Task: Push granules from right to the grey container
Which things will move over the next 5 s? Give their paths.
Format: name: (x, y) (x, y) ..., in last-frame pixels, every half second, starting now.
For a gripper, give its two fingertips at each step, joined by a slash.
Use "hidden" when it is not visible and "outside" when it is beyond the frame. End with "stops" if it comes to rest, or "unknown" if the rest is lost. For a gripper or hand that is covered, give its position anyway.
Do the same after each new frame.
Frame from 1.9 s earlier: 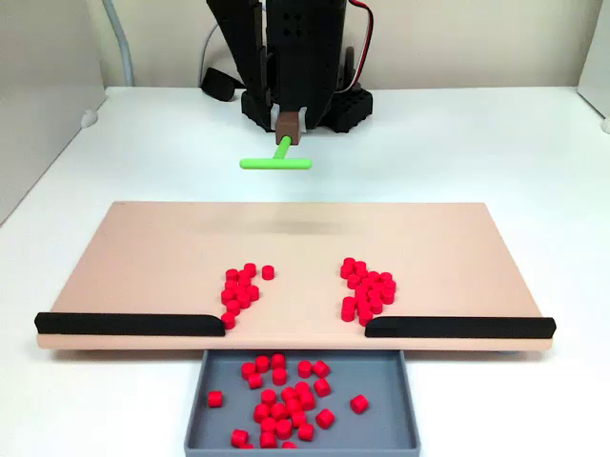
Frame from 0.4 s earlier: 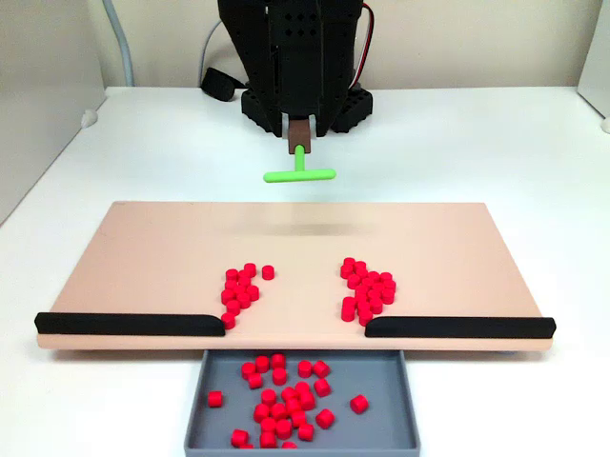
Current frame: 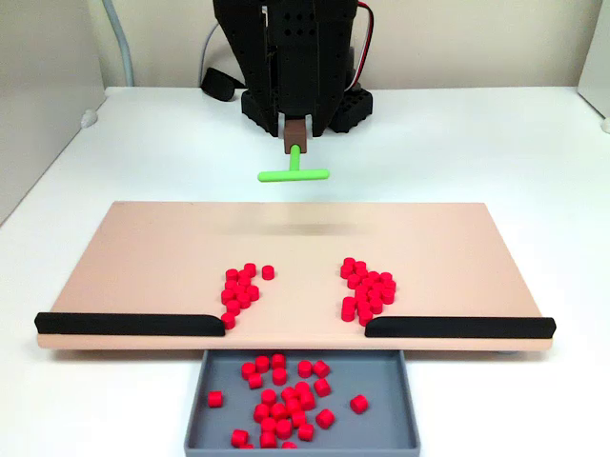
green T-shaped pusher with brown handle: (295, 155) (294, 155) (273, 154) (199, 161) (146, 177) (127, 206) (127, 227) (129, 246) (132, 258) (136, 269) (144, 279)
gripper: (280, 131)/(292, 131) (280, 131)/(291, 131) (257, 130)/(269, 130) (148, 136)/(158, 133) (91, 169)/(99, 165) (76, 199)/(85, 194) (71, 221)/(80, 215) (82, 243)/(90, 237) (99, 255)/(106, 248) (89, 269)/(98, 261) (98, 276)/(106, 269)

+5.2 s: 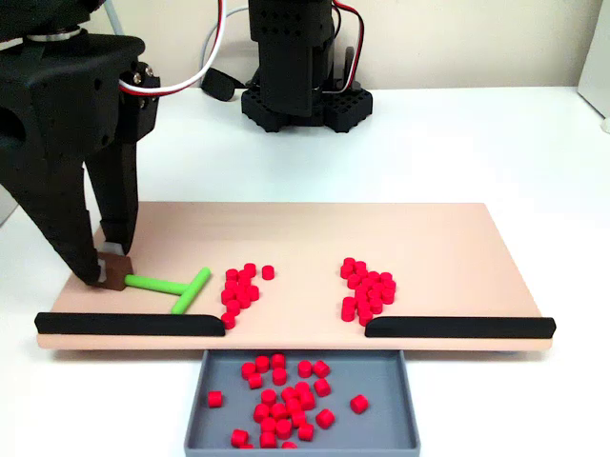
green T-shaped pusher with brown handle: (147, 283) (153, 284) (163, 285) (172, 287) (179, 288) (187, 291) (196, 294) (201, 298) (206, 303) (214, 308) (220, 312)
red granule: (228, 321) (228, 321) (228, 321) (228, 321) (229, 321) (235, 323) (238, 337) (233, 369) (228, 401) (231, 423) (232, 427)
red granule: (233, 308) (233, 308) (233, 308) (233, 308) (235, 308) (242, 310) (248, 314) (253, 317) (257, 320) (266, 325) (259, 365)
red granule: (243, 300) (243, 300) (244, 301) (245, 302) (248, 304) (255, 308) (263, 311) (269, 314) (276, 317) (286, 321) (295, 323)
red granule: (228, 297) (228, 297) (231, 297) (233, 298) (238, 299) (247, 301) (255, 304) (260, 307) (266, 311) (274, 317) (282, 324)
red granule: (253, 293) (253, 293) (255, 294) (257, 294) (262, 294) (268, 293) (273, 292) (275, 292) stops
red granule: (239, 291) (239, 291) (242, 292) (245, 293) (250, 295) (258, 298) (267, 302) (273, 304) (280, 306) (283, 307) (286, 307)
red granule: (232, 287) (232, 287) (235, 287) (238, 287) (244, 288) (253, 291) (262, 293) (267, 296) (273, 299) stops
red granule: (245, 284) (245, 284) (248, 284) (251, 284) (255, 284) (260, 285) (264, 285) (267, 285) stops
red granule: (232, 276) (232, 276) (237, 275) (242, 275) (246, 273) stops
red granule: (244, 276) (244, 276) (249, 276) (254, 276) stops
gripper: (99, 281)/(108, 273) (106, 282)/(113, 275) (114, 285)/(121, 277) (125, 287)/(131, 280) (135, 290)/(142, 281) (135, 289)/(142, 281) (145, 292)/(154, 283) (145, 292)/(154, 285) (151, 293)/(161, 286) (163, 294)/(173, 288) (173, 295)/(183, 289)

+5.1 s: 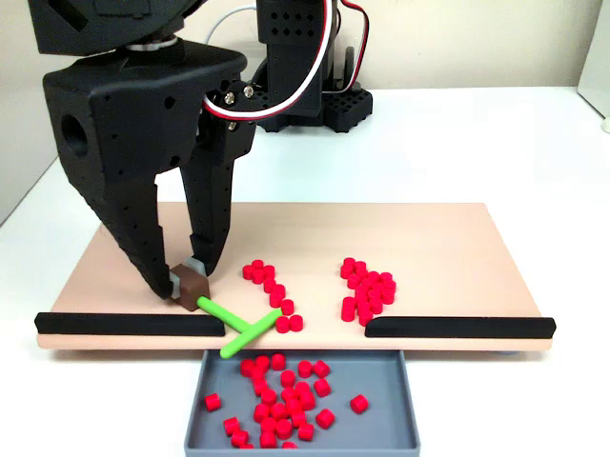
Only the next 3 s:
green T-shaped pusher with brown handle: (221, 312) (229, 319) (223, 235) (263, 159) (297, 142) (302, 139) (301, 138)
red granule: (257, 375) (217, 383) stops
red granule: (283, 325) (288, 368) stops
gripper: (173, 295)/(184, 289) (188, 296)/(199, 291) (170, 231)/(185, 229) (265, 128)/(279, 128) (281, 118)/(292, 118) (297, 113)/(309, 113) (289, 116)/(299, 117)

